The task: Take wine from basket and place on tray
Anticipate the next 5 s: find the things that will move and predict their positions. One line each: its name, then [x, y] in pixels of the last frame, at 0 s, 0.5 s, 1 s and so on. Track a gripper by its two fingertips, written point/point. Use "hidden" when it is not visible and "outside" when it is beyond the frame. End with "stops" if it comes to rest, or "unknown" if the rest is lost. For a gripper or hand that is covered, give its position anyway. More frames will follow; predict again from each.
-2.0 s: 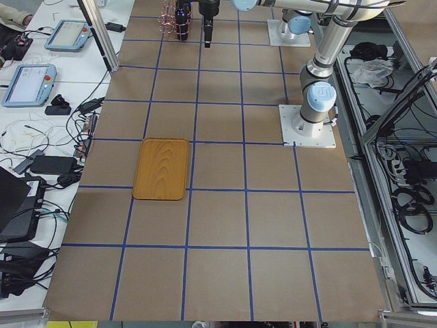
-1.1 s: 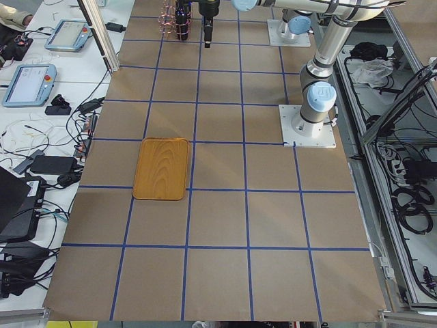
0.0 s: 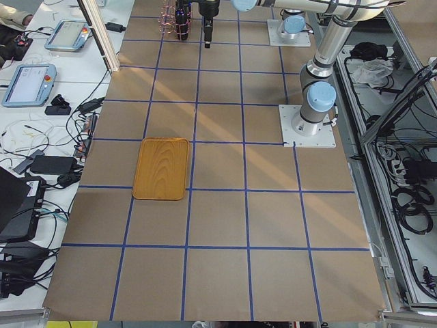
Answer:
dark wine bottle: [183, 15] [183, 15] [183, 15] [183, 15] [183, 12] [183, 10] hidden hidden [200, 14] [206, 30] [211, 46]
robot's right gripper: outside outside outside outside outside outside outside outside outside [202, 23]/[204, 20] [208, 38]/[210, 34]

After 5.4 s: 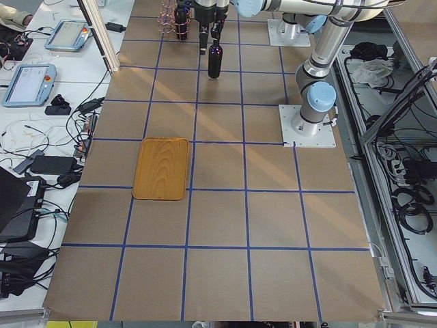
robot's left gripper: [203, 55]/[203, 41] [201, 61]/[202, 46] [204, 62]/[204, 48] [204, 62]/[205, 48] [206, 63]/[206, 48] [206, 63]/[207, 48] [205, 65]/[206, 50] [206, 56]/[208, 41] [213, 41]/[215, 28] [216, 41]/[219, 29] [219, 48]/[222, 36]
robot's right gripper: [216, 44]/[218, 40] [221, 47]/[223, 43] [222, 48]/[224, 44] [222, 48]/[224, 44] [221, 48]/[223, 45] [218, 47]/[222, 39] [215, 31]/[219, 20] outside outside outside outside

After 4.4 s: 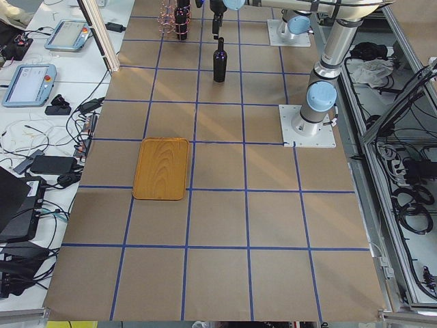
dark wine bottle: [220, 63] [220, 62] [220, 62] [220, 62] [213, 63] [204, 68] [189, 94] [174, 120] [160, 144] [158, 150] [155, 155]
robot's left gripper: [216, 40]/[219, 28] [219, 47]/[222, 35] [219, 49]/[222, 38] [220, 48]/[221, 43] [218, 47]/[219, 43] [204, 49]/[205, 44] [182, 69]/[183, 64] [168, 100]/[171, 94] [158, 131]/[161, 124] [153, 140]/[156, 133] [154, 143]/[158, 136]

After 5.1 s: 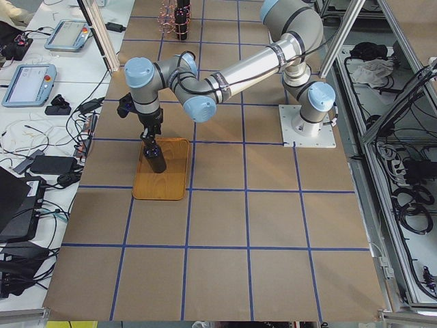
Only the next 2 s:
robot's left gripper: [155, 143]/[158, 135] [157, 139]/[164, 120] [174, 103]/[175, 85] [189, 61]/[190, 46] [200, 44]/[201, 30]

